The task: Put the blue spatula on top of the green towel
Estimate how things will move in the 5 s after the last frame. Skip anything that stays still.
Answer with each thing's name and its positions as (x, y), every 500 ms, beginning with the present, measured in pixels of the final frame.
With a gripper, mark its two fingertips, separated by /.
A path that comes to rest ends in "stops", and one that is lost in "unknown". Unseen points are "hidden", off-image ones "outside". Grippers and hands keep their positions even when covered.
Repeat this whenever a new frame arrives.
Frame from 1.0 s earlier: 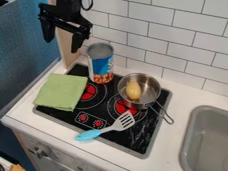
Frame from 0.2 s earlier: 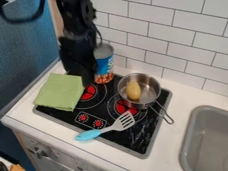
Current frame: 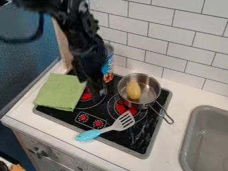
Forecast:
blue-handled spatula: (109, 127) (109, 127) (109, 127) (108, 127) (108, 127) (91, 116) (74, 104) (58, 93) (56, 90) (57, 88) (58, 87)
black robot gripper: (82, 82)/(97, 97) (96, 110)/(103, 125) (98, 129)/(101, 145) (97, 129)/(101, 143) (95, 129)/(100, 141) (78, 119)/(85, 128) (60, 109)/(69, 116) (43, 100)/(53, 104) (41, 97)/(55, 100) (43, 95)/(61, 99) (53, 90)/(73, 97)

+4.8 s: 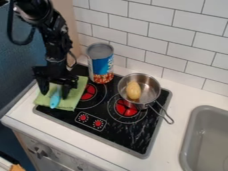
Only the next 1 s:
black robot gripper: (44, 94)/(64, 99) (66, 84)/(87, 95) (89, 75)/(109, 91)

